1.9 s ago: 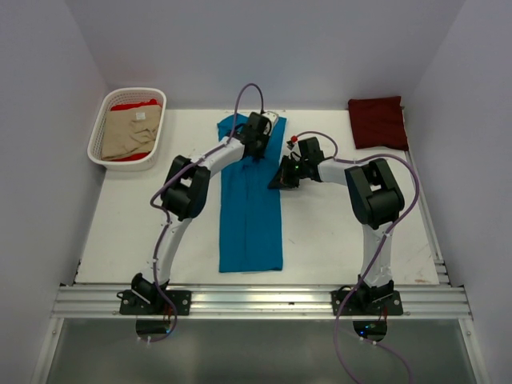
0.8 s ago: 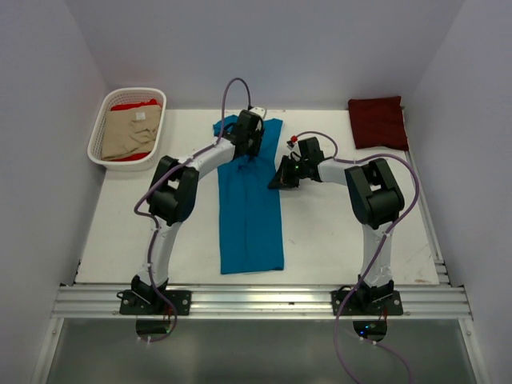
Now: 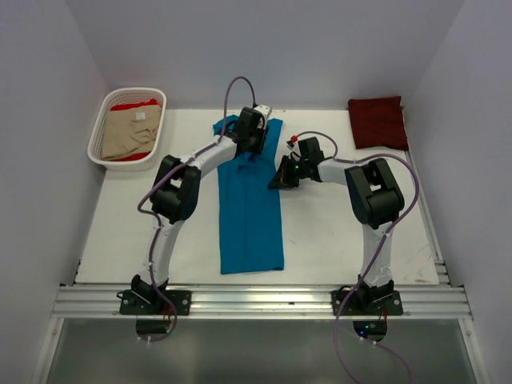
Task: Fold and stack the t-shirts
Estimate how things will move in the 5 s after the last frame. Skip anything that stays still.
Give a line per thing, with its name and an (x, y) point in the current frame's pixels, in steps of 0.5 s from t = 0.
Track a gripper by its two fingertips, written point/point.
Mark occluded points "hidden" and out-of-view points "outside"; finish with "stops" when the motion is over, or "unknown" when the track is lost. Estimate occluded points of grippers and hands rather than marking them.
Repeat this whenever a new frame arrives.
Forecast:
robot's left gripper: (254, 145)/(262, 148) (253, 149)/(256, 150) (252, 151)/(252, 151) (249, 146)/(253, 147) (249, 146)/(249, 146) (236, 153)/(236, 153) (232, 156)/(232, 156) (225, 168)/(235, 167) (228, 141)/(242, 140) (223, 157)/(223, 157) (228, 154)/(228, 154)
robot's right gripper: (269, 187)/(269, 187) (269, 187)/(269, 187) (269, 187)/(269, 187) (269, 187)/(269, 187) (269, 187)/(269, 187) (269, 187)/(269, 187) (269, 187)/(269, 187) (269, 187)/(269, 187) (269, 187)/(269, 187) (265, 154)/(265, 154) (265, 149)/(265, 149)

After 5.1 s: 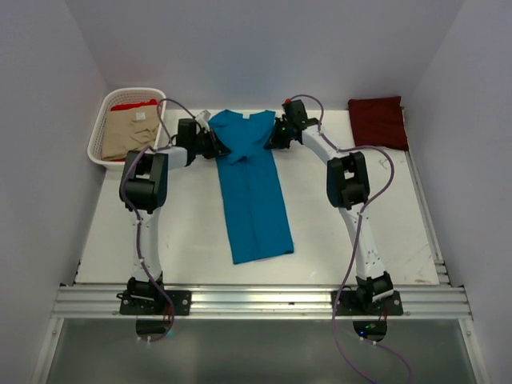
blue t-shirt: (251, 186) (253, 182) (254, 183) (254, 185) (254, 185) (254, 185) (254, 185) (254, 189) (257, 195) (257, 197) (256, 188)
robot's left gripper: (230, 151)/(230, 151) (233, 147)/(233, 147) (230, 131)/(231, 130) (219, 184)/(231, 183) (208, 241)/(223, 238) (220, 257)/(232, 252) (227, 256)/(235, 253) (228, 261)/(228, 261) (223, 259)/(223, 259) (220, 259)/(221, 259) (223, 241)/(223, 241)
robot's right gripper: (266, 147)/(266, 147) (275, 153)/(275, 153) (277, 144)/(277, 144) (286, 166)/(299, 168) (293, 227)/(306, 231) (283, 243)/(293, 248) (280, 255)/(282, 256) (278, 265)/(278, 265) (290, 269)/(290, 269) (292, 269)/(292, 269) (283, 255)/(283, 255)

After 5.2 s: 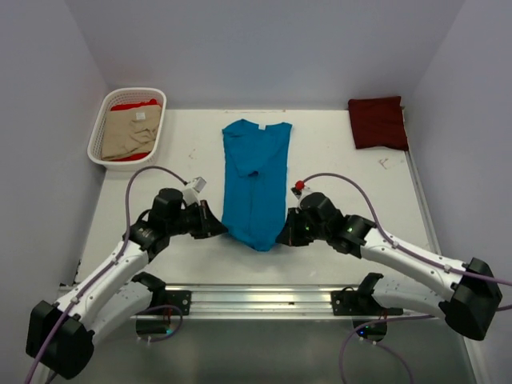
blue t-shirt: (256, 183) (256, 178) (256, 173) (256, 172) (256, 172) (256, 172) (257, 172) (258, 179) (258, 189) (258, 196) (258, 186)
robot's left gripper: (227, 229)/(227, 229) (229, 209)/(229, 209) (223, 169)/(240, 166) (211, 147)/(231, 144) (212, 219)/(231, 215) (226, 221)/(239, 217) (228, 219)/(239, 216) (231, 220)/(232, 219) (234, 230)/(234, 230) (225, 230)/(225, 230) (223, 196)/(223, 196)
robot's right gripper: (278, 239)/(278, 239) (281, 205)/(281, 205) (267, 165)/(289, 167) (278, 165)/(304, 167) (281, 216)/(297, 220) (278, 220)/(289, 224) (280, 216)/(284, 218) (287, 220)/(287, 220) (279, 232)/(279, 232) (288, 223)/(288, 223) (290, 194)/(290, 194)

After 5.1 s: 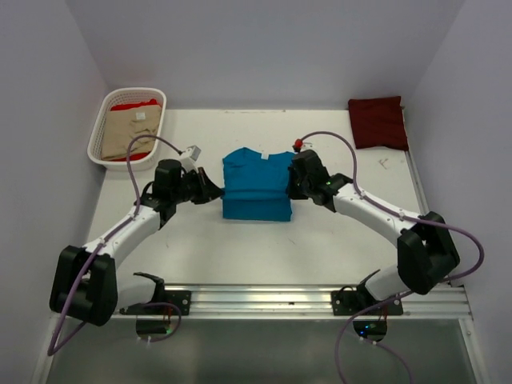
blue t-shirt: (258, 185) (259, 177) (258, 163) (258, 163) (258, 163) (258, 163) (258, 163) (259, 163) (257, 165) stops
robot's left gripper: (223, 192)/(223, 192) (231, 171)/(231, 171) (209, 128)/(226, 120) (210, 154)/(227, 147) (219, 176)/(233, 169) (223, 167)/(237, 159) (227, 167)/(242, 160) (234, 162)/(247, 155) (236, 163)/(249, 156) (239, 166)/(252, 160) (236, 171)/(248, 165)
robot's right gripper: (289, 191)/(289, 191) (283, 163)/(283, 163) (266, 126)/(289, 129) (279, 141)/(302, 144) (286, 171)/(292, 173) (289, 169)/(300, 172) (285, 158)/(304, 165) (277, 153)/(292, 161) (270, 162)/(281, 168) (264, 170)/(265, 171) (265, 167)/(265, 168)

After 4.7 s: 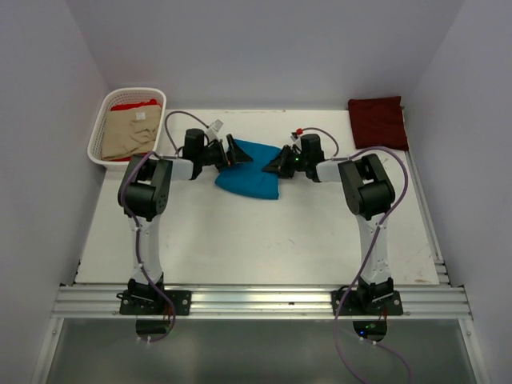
blue t-shirt: (250, 170) (257, 165) (276, 130) (315, 110) (355, 90) (383, 79) (376, 90) (371, 96) (375, 97) (371, 107) (370, 113)
robot's left gripper: (239, 167)/(252, 161) (230, 175)/(243, 167) (222, 180)/(236, 172) (219, 194)/(233, 186) (218, 200)/(232, 193) (218, 203)/(232, 196) (220, 206)/(234, 198) (221, 206)/(234, 198) (221, 203)/(234, 194) (224, 200)/(238, 192) (228, 202)/(241, 194)
robot's right gripper: (264, 172)/(264, 172) (264, 153)/(264, 154) (283, 120)/(283, 121) (313, 82)/(313, 83) (353, 73)/(353, 73) (392, 65)/(392, 66) (374, 84)/(374, 85) (372, 78)/(372, 79) (383, 71)/(383, 72) (377, 84)/(377, 85) (371, 109)/(372, 110)

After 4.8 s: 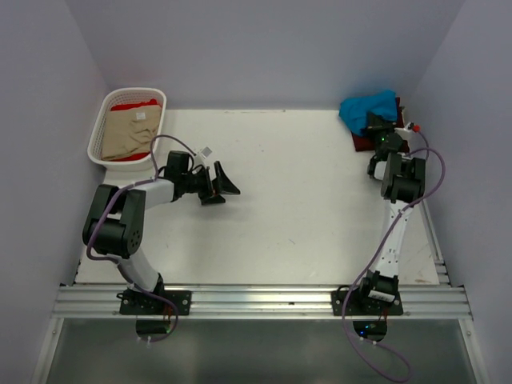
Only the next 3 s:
blue t-shirt: (369, 113) (371, 115) (370, 124) (368, 129) stops
robot's left gripper: (225, 200)/(239, 192) (227, 205)/(241, 197) (228, 208)/(241, 199) (228, 206)/(241, 198) (228, 207)/(240, 199) (228, 208)/(240, 201) (219, 175)/(233, 178)
robot's right gripper: (368, 113)/(368, 114) (374, 109)/(374, 110) (375, 109)/(377, 122) (368, 118)/(375, 138) (366, 127)/(366, 127) (363, 132)/(363, 132) (345, 123)/(351, 128)

